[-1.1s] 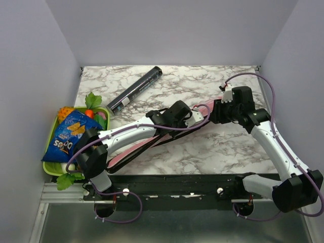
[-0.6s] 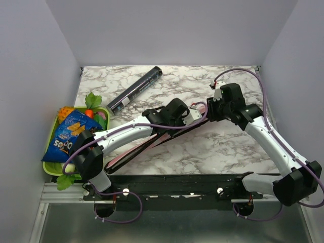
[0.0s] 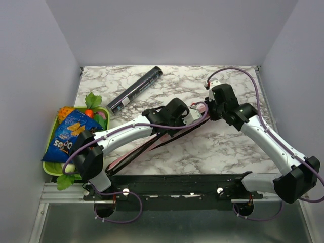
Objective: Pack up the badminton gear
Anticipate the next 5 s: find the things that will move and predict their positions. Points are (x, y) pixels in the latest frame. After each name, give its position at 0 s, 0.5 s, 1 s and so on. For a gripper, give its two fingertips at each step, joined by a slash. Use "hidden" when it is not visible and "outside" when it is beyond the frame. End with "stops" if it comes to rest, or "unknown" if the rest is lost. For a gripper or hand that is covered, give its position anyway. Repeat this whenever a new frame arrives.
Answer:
pink racket bag: (176, 128) (177, 128) (178, 127) (178, 127) (175, 132) (177, 131) (182, 130) (190, 125) (193, 119) (194, 109) (196, 102)
robot's left gripper: (178, 130)/(178, 130) (179, 130)/(179, 130) (180, 129)/(180, 129) (178, 133)/(179, 133) (179, 132)/(181, 134) (166, 145)/(166, 145) (169, 143)/(169, 143) (176, 136)/(176, 136) (186, 115)/(186, 115) (168, 117)/(169, 117) (145, 130)/(146, 130)
robot's right gripper: (210, 113)/(212, 112) (210, 111)/(210, 111) (202, 122)/(202, 122) (200, 127)/(200, 127) (208, 129)/(208, 129) (206, 129)/(206, 129) (197, 142)/(197, 142) (181, 157)/(181, 157) (176, 163)/(176, 163) (185, 143)/(185, 143) (187, 127)/(187, 127)

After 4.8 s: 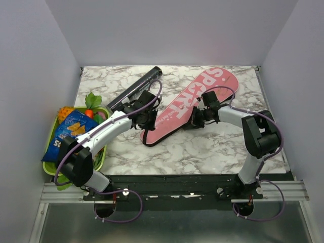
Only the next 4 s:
pink racket bag: (195, 102) (198, 102) (200, 102) (201, 102) (202, 102) (203, 103) stops
robot's left gripper: (152, 128)/(154, 128) (141, 136)/(142, 136) (146, 140)/(146, 140) (148, 140)/(148, 140) (150, 140)/(150, 140) (151, 141)/(151, 141) (153, 138)/(153, 138) (151, 114)/(157, 116) (143, 102)/(160, 106)
robot's right gripper: (185, 128)/(185, 128) (188, 129)/(188, 129) (185, 133)/(185, 133) (166, 150)/(166, 150) (156, 156)/(156, 156) (153, 156)/(154, 156) (157, 143)/(167, 143) (168, 120)/(184, 115) (195, 104)/(214, 103)

